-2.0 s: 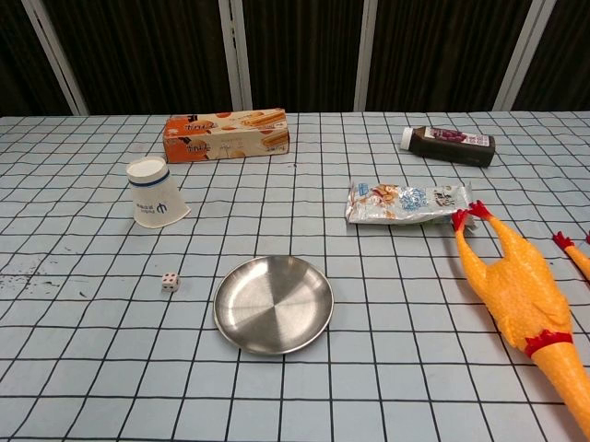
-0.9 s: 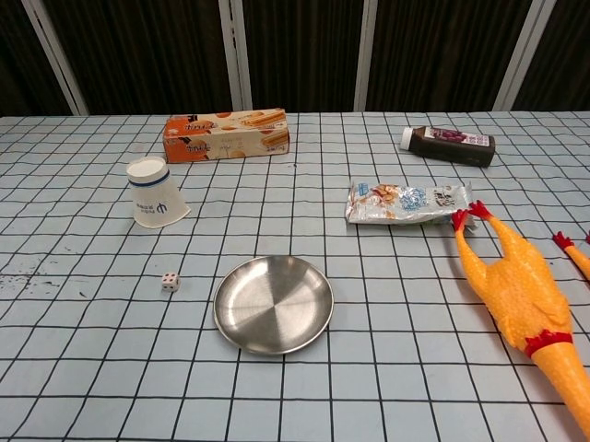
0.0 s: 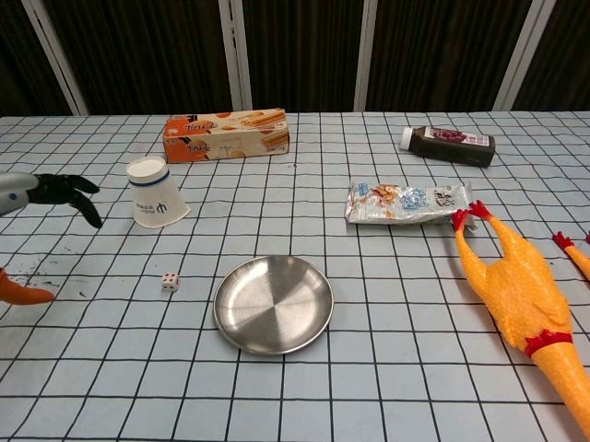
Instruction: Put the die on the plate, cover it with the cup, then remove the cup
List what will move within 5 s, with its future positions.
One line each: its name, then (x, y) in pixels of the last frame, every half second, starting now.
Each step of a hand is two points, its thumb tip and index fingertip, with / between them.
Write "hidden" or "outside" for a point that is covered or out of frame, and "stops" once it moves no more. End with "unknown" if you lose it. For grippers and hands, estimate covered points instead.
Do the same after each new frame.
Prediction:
small white die: (171, 283) (171, 283) (171, 283) (171, 283) (171, 283) (171, 283) (171, 283) (171, 283) (167, 282) (174, 273) (195, 256)
robot hand with orange thumb: (52, 296)/(99, 226) (140, 292)/(166, 249) (160, 300)/(180, 266) (166, 296)/(183, 264) (168, 294)/(180, 269) (173, 292)/(183, 272) (173, 291)/(183, 274) (172, 291)/(181, 274) (170, 288)/(175, 274) (176, 279)/(182, 264) (197, 263)/(203, 248)

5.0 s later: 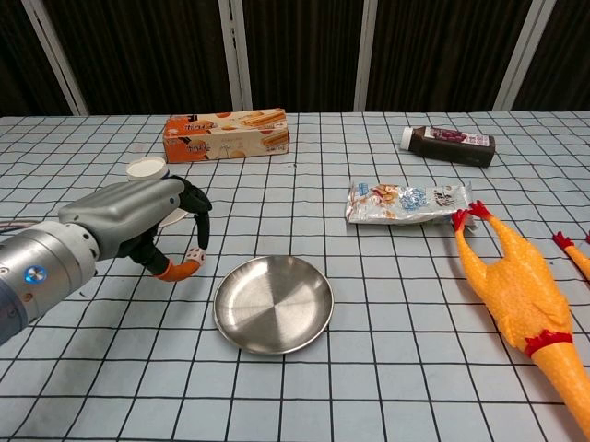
small white die: (195, 256) (264, 285) (282, 298) stops
robot hand with orange thumb: (197, 263)/(203, 248) (265, 293)/(269, 276) (259, 304)/(281, 237) (194, 232)/(221, 145) (90, 165)/(112, 84) (119, 181)/(134, 95) (123, 189)/(137, 118) (132, 198)/(146, 143) (156, 201)/(169, 157) (167, 202)/(180, 167) (175, 199)/(185, 172)

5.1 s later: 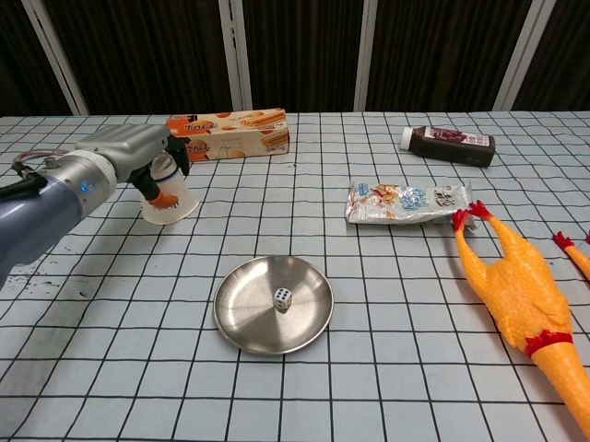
white paper cup with blue stripe: (166, 190) (167, 187) (177, 178) (214, 180) (266, 214) (295, 268) (281, 270) (280, 275) (276, 278) (277, 288) (273, 284)
robot hand with orange thumb: (176, 199)/(186, 173) (182, 183)/(184, 167) (192, 173)/(194, 158) (229, 173)/(232, 157) (286, 208)/(291, 191) (320, 264)/(324, 247) (307, 267)/(312, 250) (311, 277)/(315, 261) (308, 285)/(313, 271) (308, 298)/(317, 283) (296, 299)/(315, 274)

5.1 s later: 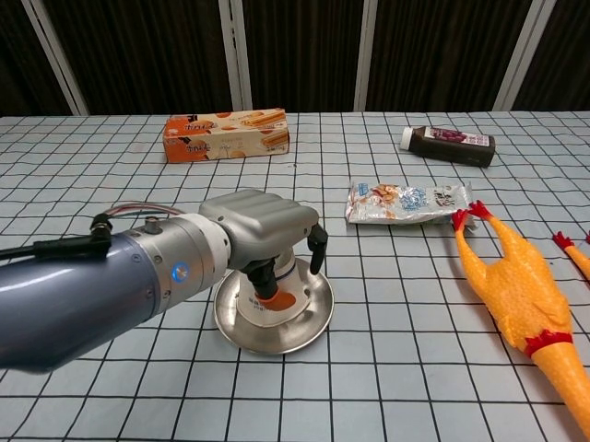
white paper cup with blue stripe: (272, 284) (262, 274) (263, 279) (264, 281) (267, 282) (273, 282) (277, 280) (284, 284) (295, 289) (299, 288) (305, 293)
round steel plate: (274, 305) (274, 305) (274, 305) (274, 305) (274, 305) (274, 306) (274, 306) (276, 308) (283, 314) (287, 315) (292, 321)
robot hand with orange thumb: (294, 299)/(314, 272) (265, 283)/(297, 240) (242, 296)/(292, 229) (240, 298)/(285, 235) (246, 291)/(278, 242) (254, 292)/(283, 243) (258, 290)/(286, 241) (266, 296)/(292, 245) (279, 303)/(301, 249) (283, 303)/(302, 248) (288, 309)/(307, 254)

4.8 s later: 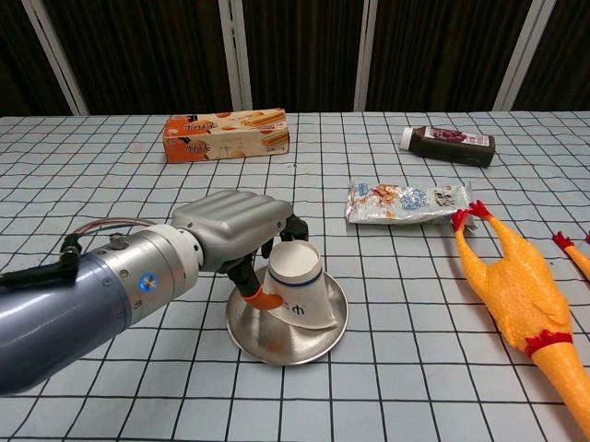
white paper cup with blue stripe: (298, 285) (316, 305) (296, 282) (314, 303) (303, 301) (288, 288) (300, 307) (276, 275) (297, 255) (167, 158) (98, 204)
round steel plate: (287, 314) (301, 332) (290, 320) (302, 335) (300, 335) (282, 317) (290, 331) (269, 311) stops
robot hand with orange thumb: (281, 301)/(301, 247) (299, 320)/(316, 264) (279, 295)/(300, 245) (298, 320)/(316, 263) (287, 317)/(306, 261) (273, 303)/(297, 252) (286, 329)/(305, 269) (262, 294)/(286, 239) (285, 277)/(302, 214) (161, 181)/(159, 121) (92, 224)/(94, 175)

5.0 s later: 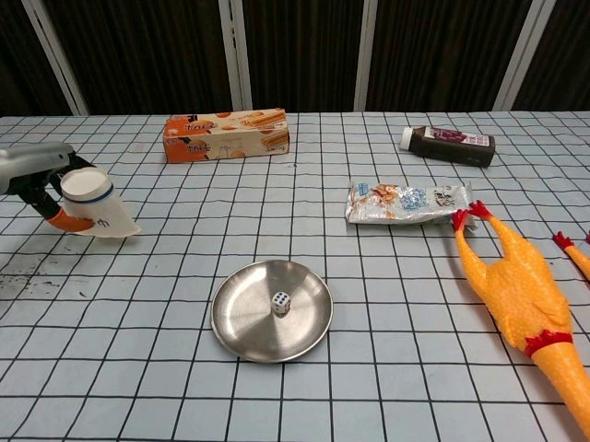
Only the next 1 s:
white paper cup with blue stripe: (98, 204) (107, 220) (110, 227)
robot hand with orange thumb: (92, 224)/(94, 175) (98, 247)/(119, 197) (56, 228)/(89, 167)

